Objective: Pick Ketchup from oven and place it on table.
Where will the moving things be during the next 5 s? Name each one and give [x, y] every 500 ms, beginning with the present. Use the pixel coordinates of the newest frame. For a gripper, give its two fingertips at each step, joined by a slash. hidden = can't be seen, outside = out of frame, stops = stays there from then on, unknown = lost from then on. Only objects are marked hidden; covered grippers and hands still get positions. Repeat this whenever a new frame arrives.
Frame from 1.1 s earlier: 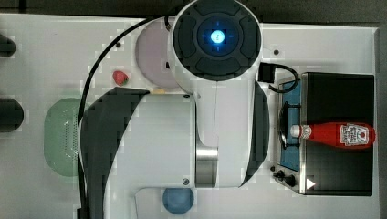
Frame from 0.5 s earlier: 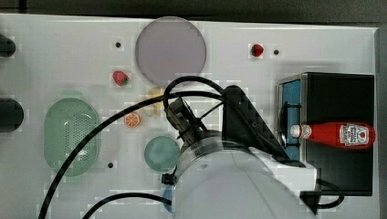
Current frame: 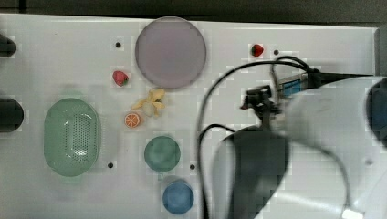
red ketchup bottle: hidden hidden [336, 134] [336, 134] [336, 135] [343, 135] [336, 123] hidden hidden hidden hidden
gripper: [267, 146]/[252, 107] [353, 151]/[354, 113] [367, 161]/[371, 127] [367, 153]/[371, 121] [348, 147]/[348, 122] [356, 149]/[357, 125] [327, 106]/[321, 75] [206, 109]/[190, 92] [216, 121]/[204, 106] [213, 129]/[200, 112] [217, 107]/[201, 84]

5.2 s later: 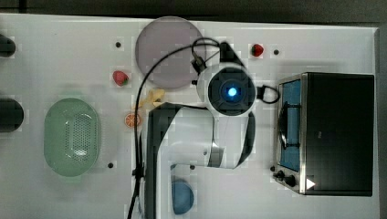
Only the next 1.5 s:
gripper: [221, 92]/[201, 65] [231, 93]/[204, 58] [231, 118]/[207, 80] [230, 118]/[205, 81]

